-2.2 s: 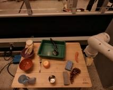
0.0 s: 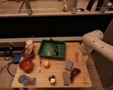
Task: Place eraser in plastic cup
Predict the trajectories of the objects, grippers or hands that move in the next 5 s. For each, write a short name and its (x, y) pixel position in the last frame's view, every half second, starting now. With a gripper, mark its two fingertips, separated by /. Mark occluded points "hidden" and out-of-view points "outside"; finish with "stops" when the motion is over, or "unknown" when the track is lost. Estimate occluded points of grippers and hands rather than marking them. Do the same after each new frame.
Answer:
robot's right gripper: (83, 63)/(79, 50) (79, 61)/(75, 49) (77, 59)/(71, 48) (75, 61)/(69, 50) (82, 73)/(71, 62) (83, 79)/(69, 74) (79, 81)/(65, 79) (77, 80)/(63, 78) (76, 80)/(61, 78) (75, 81)/(61, 79) (73, 81)/(59, 81)

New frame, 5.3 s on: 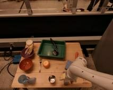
robot's right gripper: (74, 82)/(60, 81) (71, 81)/(61, 81) (68, 80)/(60, 80) (68, 79)/(59, 79) (69, 76)/(56, 78) (68, 75)/(55, 76) (67, 74)/(55, 74) (67, 73)/(55, 73) (67, 73)/(55, 73) (67, 73)/(55, 74) (69, 74)/(57, 73)

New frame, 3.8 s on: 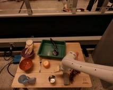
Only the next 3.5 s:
robot's right gripper: (67, 73)/(55, 73) (67, 73)/(55, 73) (68, 73)/(56, 73) (69, 74)/(57, 74) (67, 74)/(58, 74) (67, 74)/(59, 74) (63, 74)/(62, 74) (63, 74)/(62, 74)

